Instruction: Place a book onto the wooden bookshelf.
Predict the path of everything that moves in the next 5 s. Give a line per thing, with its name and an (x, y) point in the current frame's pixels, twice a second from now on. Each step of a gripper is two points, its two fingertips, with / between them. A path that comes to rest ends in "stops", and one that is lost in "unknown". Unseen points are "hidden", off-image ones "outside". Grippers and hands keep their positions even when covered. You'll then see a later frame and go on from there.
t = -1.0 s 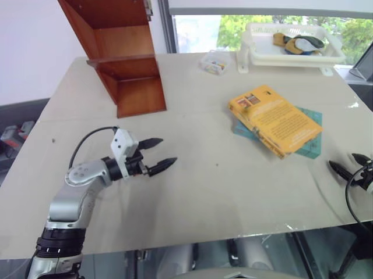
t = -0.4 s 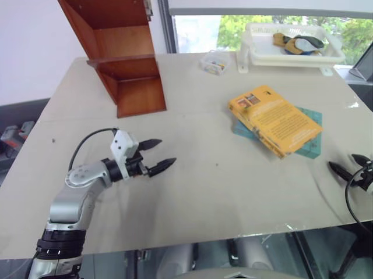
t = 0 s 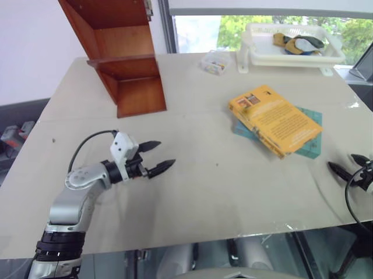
yellow book: (274, 120) (274, 120) (263, 119) (238, 119) (216, 119) (215, 119) (216, 120) (212, 121) (205, 124) (210, 123) (210, 123)
teal book: (279, 126) (279, 126) (268, 124) (244, 123) (223, 123) (221, 123) (223, 123) (223, 123) (223, 123) (230, 123) (226, 123)
left gripper: (161, 142)/(175, 160) (160, 130)/(173, 151) (157, 131)/(168, 155) (155, 133)/(166, 160) (156, 134)/(166, 160) (154, 133)/(166, 160) (142, 132)/(155, 158) (128, 131)/(145, 155) (125, 133)/(143, 156) (145, 133)/(159, 139) (188, 133)/(185, 141)
right gripper: (328, 162)/(351, 155) (330, 136)/(352, 132) (313, 129)/(334, 123) (283, 131)/(300, 123) (259, 141)/(272, 128) (288, 113)/(309, 102) (259, 110)/(276, 97) (238, 111)/(250, 96) (228, 116)/(240, 98) (290, 137)/(302, 115) (301, 177)/(302, 144)

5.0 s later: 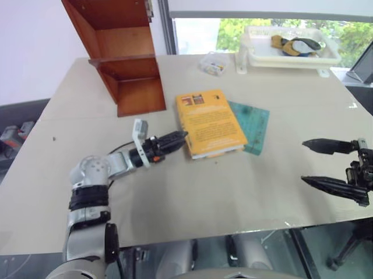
yellow book: (210, 123) (214, 123) (219, 116) (229, 81) (244, 22) (197, 1) (149, 17) (146, 35) (140, 39) (134, 42) (135, 44)
teal book: (226, 123) (230, 123) (232, 124) (232, 124) (232, 124) (234, 123) (223, 122) (230, 123) stops
left gripper: (188, 133)/(185, 141) (198, 131)/(194, 143) (202, 128)/(197, 138) (207, 98)/(204, 101) (212, 41)/(214, 28) (188, 1)/(186, 12) (135, 10)/(135, 27) (134, 29)/(135, 45) (121, 27)/(126, 49) (107, 25)/(118, 54) (113, 28)/(131, 66)
right gripper: (301, 177)/(302, 144) (301, 177)/(304, 144) (307, 168)/(310, 138) (315, 156)/(318, 131) outside (359, 97)/(344, 89) (339, 94)/(327, 84) (331, 90)/(318, 81) (330, 92)/(317, 82) (328, 94)/(315, 83) (332, 105)/(322, 94)

